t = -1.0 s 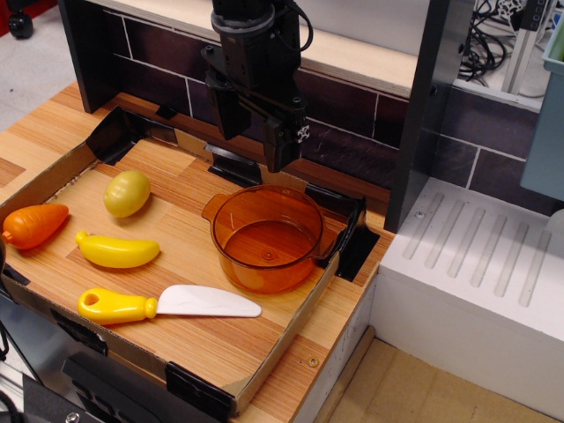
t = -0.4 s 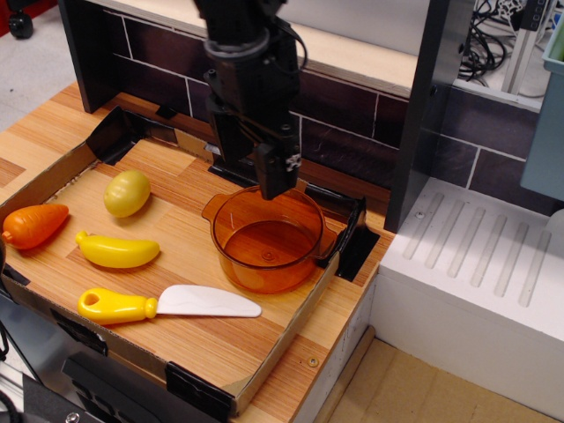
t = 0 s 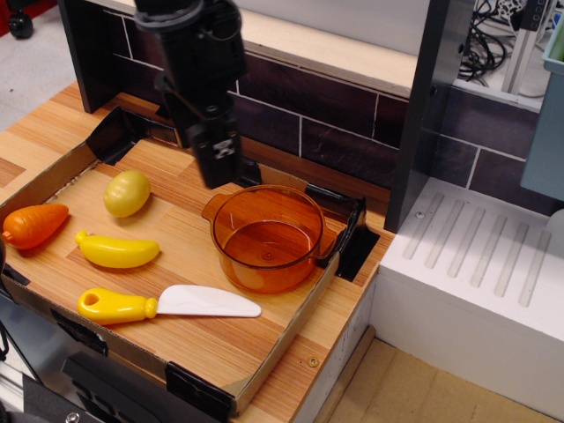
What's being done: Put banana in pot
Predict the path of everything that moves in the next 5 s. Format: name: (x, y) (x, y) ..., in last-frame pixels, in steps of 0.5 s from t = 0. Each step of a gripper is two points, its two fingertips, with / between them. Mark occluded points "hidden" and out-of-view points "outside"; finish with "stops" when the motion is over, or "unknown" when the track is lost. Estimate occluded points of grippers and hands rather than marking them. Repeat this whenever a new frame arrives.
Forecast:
yellow toy banana: (117, 251) (117, 251) (117, 251) (117, 251) (117, 251) (117, 251) (117, 251) (117, 245) (115, 221) (181, 204) (247, 186)
black robot gripper: (192, 145)/(221, 183) (157, 154)/(155, 198) (120, 160)/(86, 207) (130, 194)/(99, 243) (142, 218)/(122, 267) (147, 227)/(132, 277) (152, 233)/(139, 283) (150, 243)/(142, 272) (148, 218)/(143, 246) (214, 200)/(218, 227) (279, 182)/(293, 209)

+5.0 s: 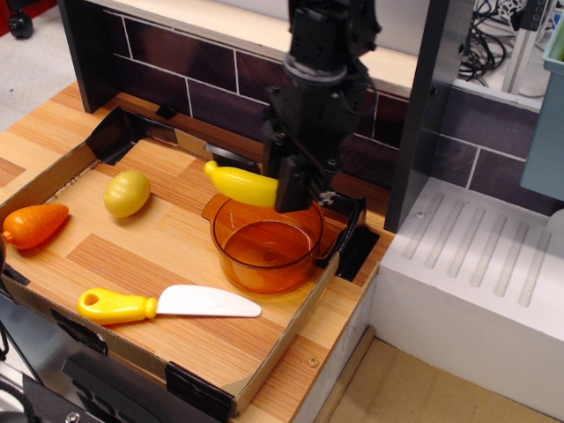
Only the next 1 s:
yellow toy banana: (247, 186) (257, 218) (264, 238)
black robot gripper: (279, 182)/(293, 209) (265, 158)/(291, 192) (256, 131)/(291, 173)

